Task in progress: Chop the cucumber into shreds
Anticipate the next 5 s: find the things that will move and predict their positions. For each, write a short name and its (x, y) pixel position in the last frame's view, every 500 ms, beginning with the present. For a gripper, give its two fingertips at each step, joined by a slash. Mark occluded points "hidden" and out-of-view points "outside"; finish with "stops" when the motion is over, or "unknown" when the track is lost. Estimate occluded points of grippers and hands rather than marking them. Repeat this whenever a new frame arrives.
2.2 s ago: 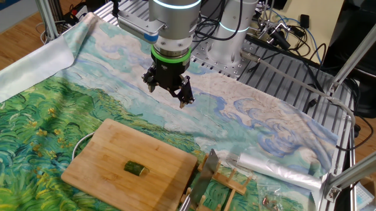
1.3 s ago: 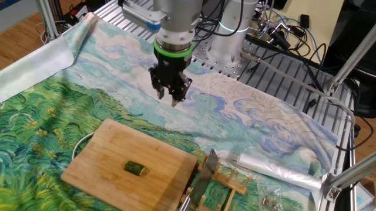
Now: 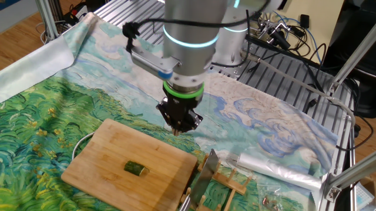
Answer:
gripper: (177, 130)/(177, 130) (180, 131)/(180, 131) (180, 131)/(180, 131) (182, 132)/(180, 130) (183, 134)/(177, 130) (186, 135)/(175, 129) (193, 151)/(181, 144) (199, 167)/(188, 159) (203, 178)/(192, 169) stops

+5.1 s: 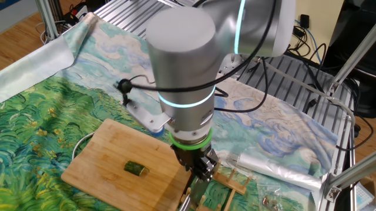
steel cleaver: (200, 182) (200, 182) (200, 182) (200, 182) (200, 182) (200, 182) (201, 183) (202, 182) (203, 182) (201, 176) (195, 170)
gripper: (203, 178)/(192, 169) (203, 177)/(192, 169) (206, 185)/(195, 177) (207, 190)/(197, 182) (208, 192)/(197, 185) (205, 192)/(200, 188) (205, 191)/(202, 190) (205, 190)/(205, 190) (206, 186)/(205, 186) (207, 178)/(207, 177) (198, 166)/(198, 166)

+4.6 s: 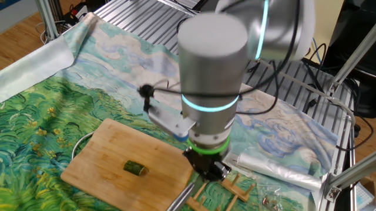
steel cleaver: (201, 175) (193, 169) (167, 168) (146, 170) (137, 173) (134, 175) (134, 175) (130, 173) (128, 167) (131, 165) (133, 165)
gripper: (207, 178)/(207, 177) (198, 166)/(198, 166) (174, 166)/(174, 166) (154, 169)/(154, 169) (144, 172)/(143, 172) (140, 175)/(140, 175) (140, 175)/(140, 175) (137, 173)/(137, 172) (136, 165)/(135, 165) (140, 163)/(139, 163) (141, 163)/(141, 163)

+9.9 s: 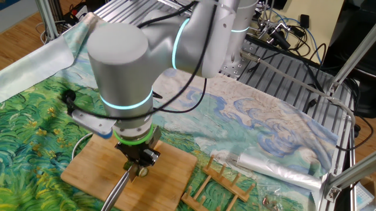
steel cleaver: (133, 167) (131, 164) (130, 162) (132, 164) (133, 166) (132, 165) (130, 163) (129, 161) (130, 164) stops
gripper: (142, 166)/(141, 165) (141, 159)/(140, 159) (139, 160)/(139, 160) (140, 161)/(139, 161) (141, 164)/(141, 164) (141, 166)/(141, 166) (138, 160)/(138, 160) (138, 159)/(137, 158) (139, 162)/(139, 162) stops

